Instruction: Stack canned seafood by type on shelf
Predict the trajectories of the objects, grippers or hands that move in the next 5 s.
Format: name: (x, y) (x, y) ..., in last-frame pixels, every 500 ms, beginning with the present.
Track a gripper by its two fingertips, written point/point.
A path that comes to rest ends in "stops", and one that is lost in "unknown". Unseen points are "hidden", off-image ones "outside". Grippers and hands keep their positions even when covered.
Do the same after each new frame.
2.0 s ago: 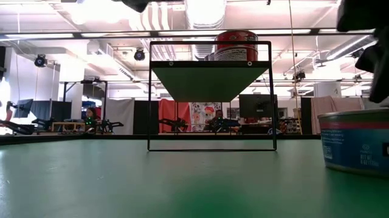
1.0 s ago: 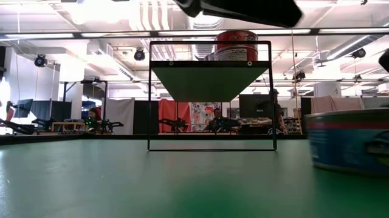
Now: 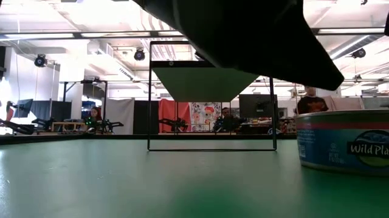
blue tuna can: (351, 143) (351, 143) (350, 143) (343, 138) (325, 115) (314, 117) (309, 118) (312, 118) (310, 118) (339, 61) (331, 11)
robot's left gripper: (335, 77)/(335, 77) (335, 97)/(335, 97) (316, 101)/(316, 101) (306, 115)/(306, 115) (284, 150)/(284, 150) (291, 139)/(291, 139) (304, 125)/(304, 125) (308, 124)/(308, 124) (312, 121)/(312, 121) (334, 63)/(334, 63) outside
robot's right gripper: outside outside outside outside outside (374, 41)/(359, 83) (339, 58)/(330, 94) (332, 88)/(320, 111) (328, 103)/(321, 115) outside/(363, 67) outside/(346, 21)

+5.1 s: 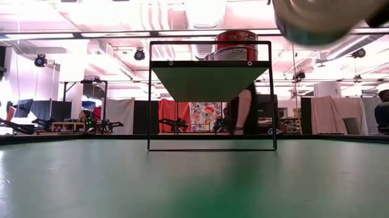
robot's right gripper: outside/(339, 3) outside outside outside outside outside outside outside outside outside outside

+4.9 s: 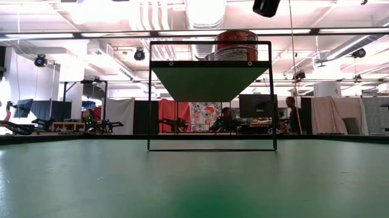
blue tuna can: hidden hidden (205, 14) (208, 32) (212, 40) (213, 44) (215, 45) (217, 47) stops
robot's left gripper: outside outside (198, 8)/(196, 17) (201, 27)/(199, 36) (209, 37)/(207, 45) (209, 40)/(207, 47) (209, 41)/(207, 49) (212, 44)/(209, 53) (212, 45)/(209, 54) (212, 43)/(209, 56) (206, 37)/(203, 50)

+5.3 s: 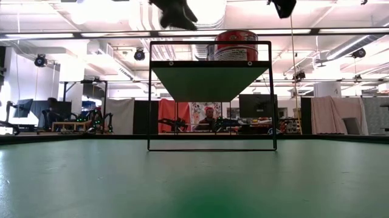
robot's left gripper: (197, 22)/(197, 31) (193, 5)/outside outside outside outside stops
robot's right gripper: outside outside (294, 6)/(296, 25) outside outside outside outside outside outside outside (379, 101)/(379, 101)

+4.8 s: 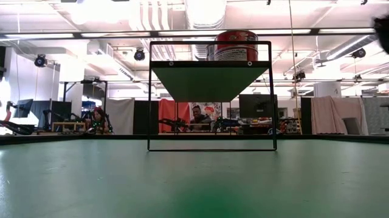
green tuna can: hidden hidden hidden hidden (235, 148) (235, 148) (235, 148) (232, 147) (230, 147) (198, 128) (198, 120)
robot's left gripper: outside outside outside outside (187, 29)/(184, 28) (197, 83)/(197, 83) (202, 117)/(202, 117) (195, 132)/(195, 132) (182, 149)/(182, 149) (179, 151)/(179, 151) (184, 146)/(184, 146)
robot's right gripper: outside (360, 76)/(360, 76) outside (361, 120)/(361, 120) (347, 64)/(347, 64) (320, 93)/(321, 99) (292, 107)/(302, 136) (251, 112)/(266, 150) (239, 105)/(253, 143) (234, 90)/(246, 133) (238, 110)/(238, 113)

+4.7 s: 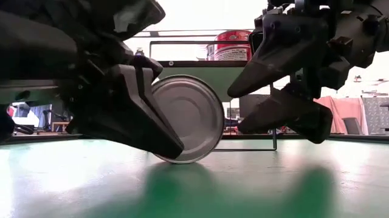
green tuna can: (182, 119) (208, 120) (227, 120) (246, 121) (262, 121) (267, 109) (277, 49) (286, 1) hidden (229, 5) (231, 14)
robot's left gripper: (179, 154)/(179, 154) (184, 146)/(184, 146) (168, 136)/(168, 136) (178, 129)/(178, 129) (182, 127)/(182, 127) (195, 117)/(195, 117) (195, 51)/(195, 51) outside (146, 23)/(146, 23) (154, 31)/(154, 31) outside
robot's right gripper: (233, 94)/(242, 125) (247, 117)/(246, 120) (271, 79)/(262, 79) (267, 98)/(248, 95) (272, 101)/(256, 100) (273, 107)/(267, 107) (302, 95)/(290, 95) outside outside (232, 7)/(231, 18) (238, 1)/(238, 11)

